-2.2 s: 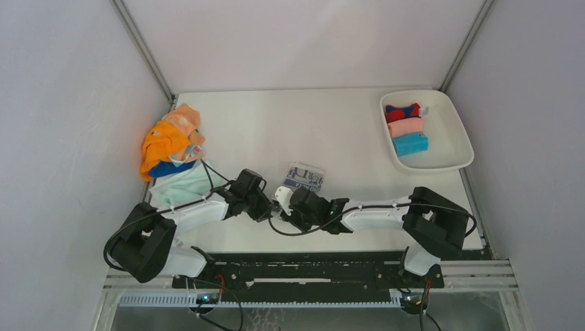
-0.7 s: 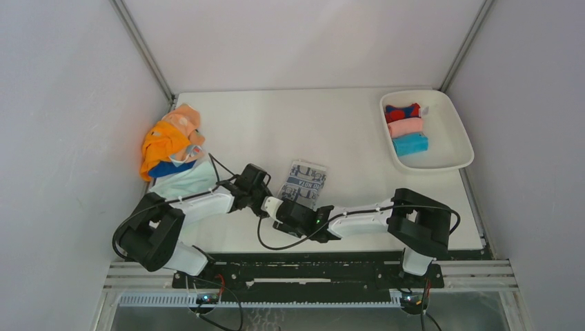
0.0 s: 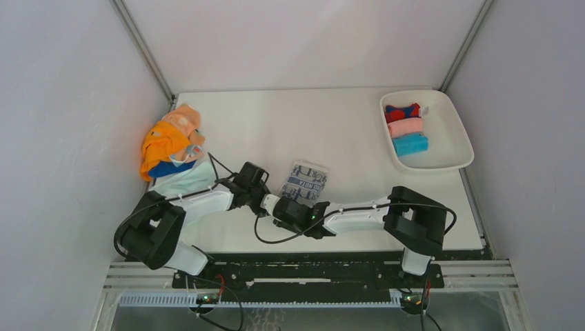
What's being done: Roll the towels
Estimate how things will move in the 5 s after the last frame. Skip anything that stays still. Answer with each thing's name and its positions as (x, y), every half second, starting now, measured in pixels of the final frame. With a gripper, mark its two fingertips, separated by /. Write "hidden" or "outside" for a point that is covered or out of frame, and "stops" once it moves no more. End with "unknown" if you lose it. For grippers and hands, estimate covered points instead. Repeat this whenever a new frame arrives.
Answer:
grey and blue patterned towel: (299, 189) (291, 190) (285, 196) stops
robot's left gripper: (274, 212)/(280, 207) (256, 214)/(263, 207) (246, 211)/(255, 198) (257, 217)/(265, 205) (263, 215)/(268, 208) (262, 214)/(262, 214) (260, 216)/(260, 216) (260, 217)/(260, 216) (254, 212)/(261, 202) (255, 215)/(263, 204) (259, 217)/(267, 206)
robot's right gripper: (295, 222)/(298, 214) (279, 221)/(280, 219) (282, 222)/(283, 221) (284, 218)/(285, 218) (285, 218)/(286, 218) (281, 219)/(286, 216) (277, 233)/(282, 218) (279, 231)/(280, 223) (280, 222)/(280, 221) (282, 221)/(282, 220) (283, 218)/(283, 218)

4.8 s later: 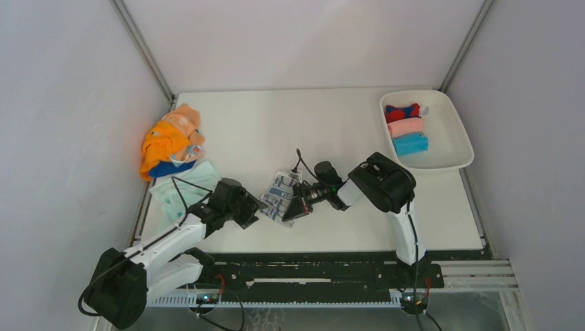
robot's left gripper: (258, 217)/(266, 205) (262, 213)/(266, 208) (260, 214)/(260, 214) (255, 219)/(255, 219) (254, 219)/(254, 219) (249, 216)/(258, 206) (247, 213)/(256, 202) (257, 214)/(266, 203) (255, 217)/(263, 205) (262, 214)/(265, 210) (257, 215)/(257, 214)
robot's right gripper: (283, 219)/(283, 219) (283, 219)/(283, 219) (280, 219)/(284, 213) (274, 238)/(279, 220) (271, 237)/(273, 224) (276, 226)/(276, 225) stops

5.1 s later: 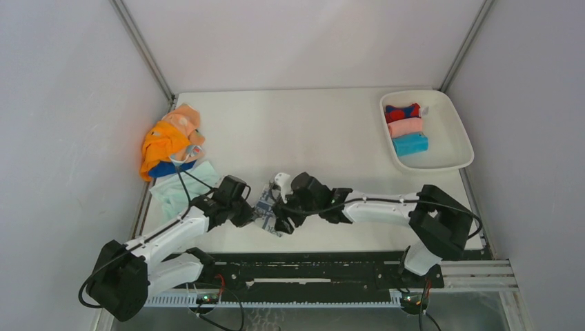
robot's left gripper: (256, 217)/(256, 216) (256, 219)/(257, 218) (256, 218)/(257, 217) (247, 213)/(256, 202) (247, 220)/(256, 208) (254, 220)/(263, 207) (257, 216)/(260, 212) (258, 214)/(261, 212) (259, 214)/(262, 211) (247, 218)/(258, 206) (246, 217)/(256, 204)
robot's right gripper: (276, 228)/(283, 216) (274, 242)/(279, 224) (275, 232)/(278, 220) (273, 224)/(274, 221) (276, 223)/(277, 222) (279, 222)/(279, 222) (278, 222)/(280, 221) (272, 229)/(279, 213) (277, 232)/(281, 216) (277, 219)/(278, 217) (275, 220)/(275, 219)

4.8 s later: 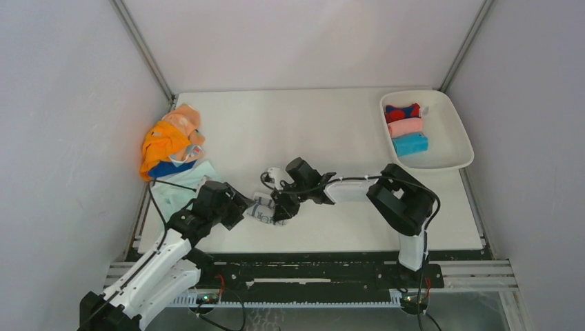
robot's left gripper: (243, 215)/(253, 202) (249, 219)/(259, 206) (252, 221)/(263, 208) (256, 219)/(263, 211) (256, 216)/(262, 211) (260, 215)/(267, 210) (258, 216)/(269, 209) (245, 216)/(259, 204) (251, 217)/(263, 203) (252, 214)/(263, 200) (256, 209)/(265, 198)
robot's right gripper: (274, 220)/(275, 218) (277, 220)/(277, 219) (277, 221)/(278, 221) (276, 223)/(277, 222) (276, 226)/(285, 213) (272, 234)/(279, 214) (278, 229)/(280, 219) (274, 222)/(277, 216) stops

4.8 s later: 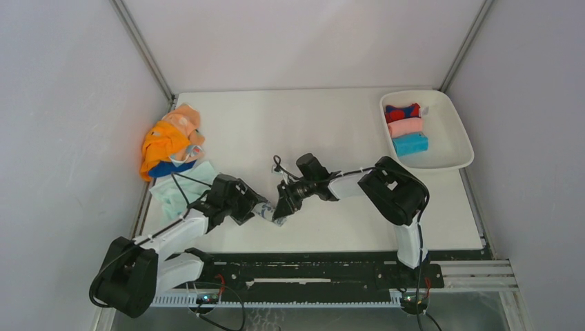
grey and blue patterned towel: (269, 214) (269, 214) (270, 216) (266, 214) (266, 213) (264, 212) (262, 211) (266, 211) (306, 196) (379, 175) (413, 165)
robot's left gripper: (253, 213)/(264, 199) (258, 207)/(261, 203) (259, 212)/(263, 208) (260, 213)/(265, 210) (260, 213)/(265, 210) (260, 214)/(266, 210) (250, 211)/(264, 203) (221, 187)/(241, 171) (190, 182)/(211, 165) (183, 179)/(208, 166) (183, 178)/(208, 166)
robot's right gripper: (274, 219)/(276, 217) (274, 220)/(277, 216) (275, 232)/(284, 216) (262, 231)/(270, 211) (265, 228)/(272, 211) (266, 225)/(272, 211) (264, 222)/(266, 215) (269, 218)/(272, 212) (300, 206)/(305, 201) (378, 160)/(386, 160) (432, 153)/(438, 157)

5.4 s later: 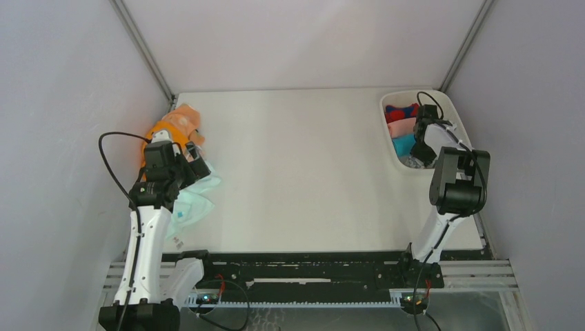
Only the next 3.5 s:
robot's left gripper: (180, 179)/(205, 166) (178, 180)/(203, 167) (177, 181)/(202, 167) (177, 181)/(202, 168) (178, 181)/(203, 168) (179, 182)/(203, 169) (155, 192)/(181, 177) (164, 202)/(189, 189)
robot's right gripper: (421, 162)/(427, 165) (411, 157)/(417, 161) (403, 151)/(413, 161) (397, 148)/(409, 161) (397, 145)/(409, 160) (399, 139)/(417, 159) (404, 137)/(428, 151) (404, 168)/(435, 171)

